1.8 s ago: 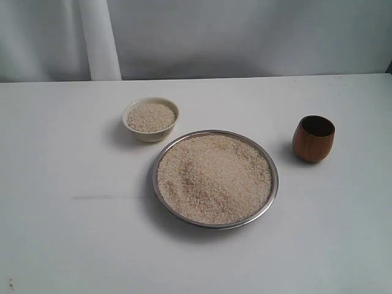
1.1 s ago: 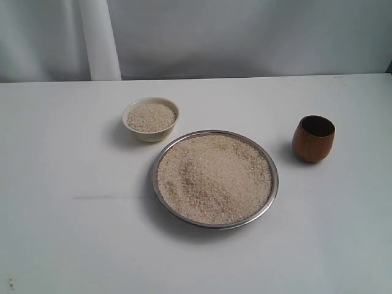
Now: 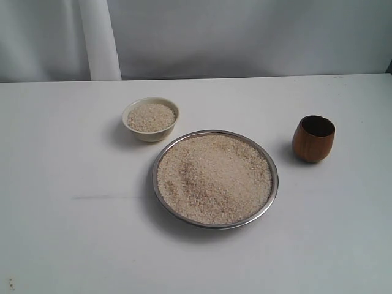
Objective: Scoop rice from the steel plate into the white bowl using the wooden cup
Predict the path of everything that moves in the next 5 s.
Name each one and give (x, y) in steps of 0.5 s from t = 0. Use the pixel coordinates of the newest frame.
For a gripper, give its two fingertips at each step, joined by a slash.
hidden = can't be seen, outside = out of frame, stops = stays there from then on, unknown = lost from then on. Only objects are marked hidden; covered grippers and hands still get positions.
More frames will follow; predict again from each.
robot's right gripper: outside outside outside outside (383, 53)/(383, 53) (291, 118)/(347, 97) (299, 94)/(360, 79) (296, 122)/(351, 108) (289, 140)/(340, 128) (287, 136)/(336, 126) (282, 134)/(330, 124)

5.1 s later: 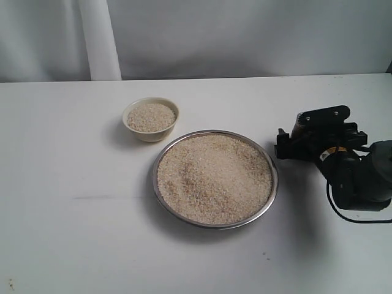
brown wooden cup: (314, 139) (314, 139) (317, 137) (317, 98) (272, 51) (252, 98) hidden hidden (244, 173) (242, 173) (238, 172)
robot's right gripper: (282, 134)/(330, 125) (291, 136)/(326, 131) (296, 135)/(333, 132) (293, 104)/(331, 88) (252, 76)/(285, 39) (254, 125)/(267, 84) (264, 154)/(248, 114) (266, 182)/(246, 147) (253, 192)/(238, 154) (248, 197)/(243, 158) (238, 196)/(238, 157)

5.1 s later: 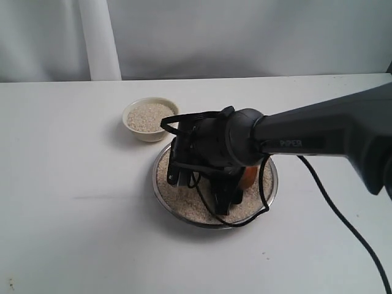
brown wooden cup: (238, 172) (233, 171) (227, 167) (223, 141) (204, 100) (184, 74) (177, 77) (174, 84) (178, 81) (170, 78) (169, 73)
robot's right gripper: (237, 195)/(239, 156) (223, 198)/(233, 161) (219, 195)/(237, 161) (214, 170)/(240, 140) (194, 111)/(225, 83) (182, 80)/(207, 49) (178, 87)/(196, 57) (168, 101)/(179, 68) (180, 101)/(182, 67) (175, 94)/(165, 60) (178, 87)/(161, 55)

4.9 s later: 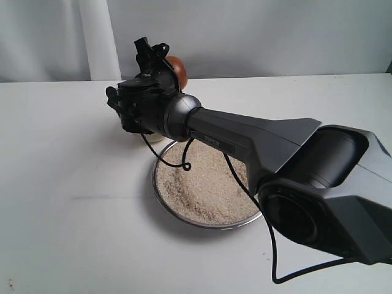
brown wooden cup: (168, 74) (170, 70) (171, 65) (171, 63) (169, 61) (167, 58) (159, 70) (170, 59) (238, 109) (260, 135) (255, 144)
robot's right gripper: (178, 88)/(162, 56) (181, 83)/(161, 52) (182, 77)/(159, 48) (183, 75)/(159, 46) (183, 71)/(157, 44) (179, 67)/(153, 41) (164, 89)/(154, 53) (153, 81)/(170, 44) (231, 138)/(236, 99) (268, 157)/(260, 121) (265, 168)/(253, 135)

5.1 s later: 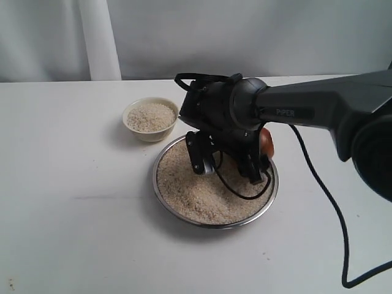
brown wooden cup: (253, 146) (243, 149) (232, 152) (228, 155) (226, 156) (230, 160) (235, 157) (226, 144) (213, 82) (178, 74) (170, 77)
robot's right gripper: (265, 169)/(252, 137) (249, 178)/(239, 146) (234, 183)/(227, 149) (224, 185)/(220, 151) (218, 185)/(227, 152) (219, 177)/(236, 147) (223, 175)/(247, 148) (206, 154)/(233, 130) (198, 109)/(226, 85) (155, 77)/(180, 48) (166, 95)/(182, 65)

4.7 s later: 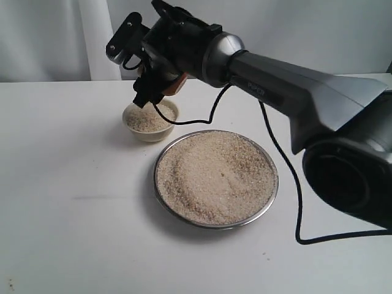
brown wooden cup: (167, 76) (171, 78) (174, 79) (175, 79) (174, 78) (172, 69) (169, 68) (167, 90) (164, 112) (185, 145) (202, 165)
robot's right gripper: (154, 90)/(175, 61) (172, 98)/(184, 65) (174, 100)/(174, 65) (180, 96)/(173, 61) (179, 98)/(166, 65) (182, 88)/(165, 55) (183, 86)/(162, 55) (168, 88)/(162, 47) (158, 135)/(161, 95) (184, 180)/(184, 142) (207, 195)/(202, 157)

